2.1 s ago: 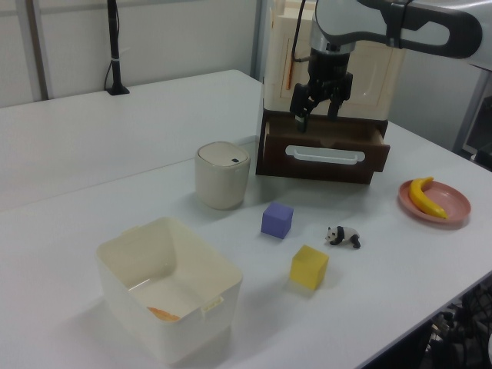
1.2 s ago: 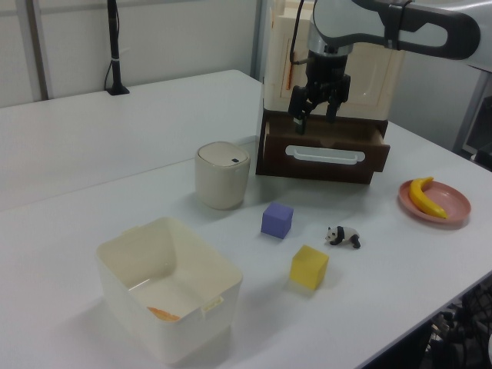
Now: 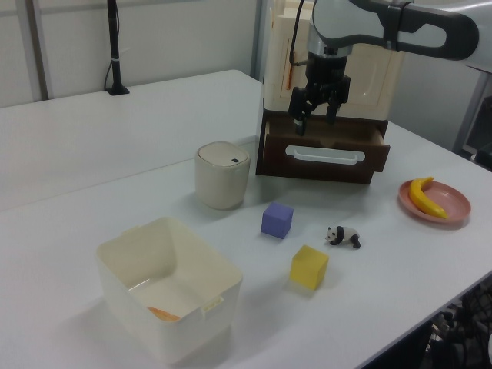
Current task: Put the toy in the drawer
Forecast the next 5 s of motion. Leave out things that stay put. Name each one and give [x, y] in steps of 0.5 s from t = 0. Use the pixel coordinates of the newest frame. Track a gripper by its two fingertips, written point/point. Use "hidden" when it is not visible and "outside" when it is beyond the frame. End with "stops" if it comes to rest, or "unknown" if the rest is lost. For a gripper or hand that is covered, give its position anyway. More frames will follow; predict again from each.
gripper: [329, 123]/[301, 134] [330, 124]/[302, 135] [333, 167]/[310, 185] [354, 203]/[333, 226] [368, 207]/[347, 229] [369, 211]/[357, 237] [363, 210]/[360, 238] [360, 218]/[361, 245] [344, 224]/[344, 249] [340, 221]/[340, 243] [341, 223]/[340, 245]

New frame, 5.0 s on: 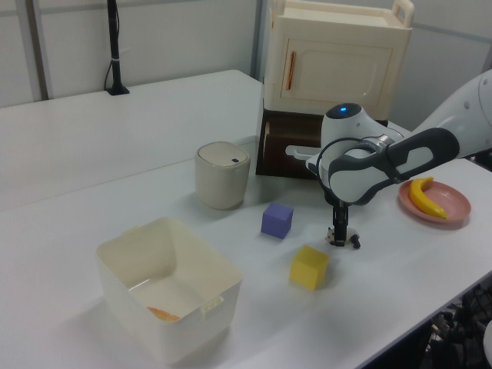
panda toy: [343, 237] [344, 239] [344, 234] [340, 179] [333, 144] [327, 120] [333, 107] [331, 121] [327, 129] [324, 136] [324, 138]
gripper: [341, 223]/[340, 245] [341, 232]/[341, 242] [342, 227]/[340, 237] [340, 170]/[335, 178] [339, 133]/[333, 140] [330, 109]/[323, 116] [336, 98]/[328, 105] [332, 113]/[325, 120] [335, 111]/[323, 123] [334, 118]/[322, 131] [348, 96]/[333, 112]

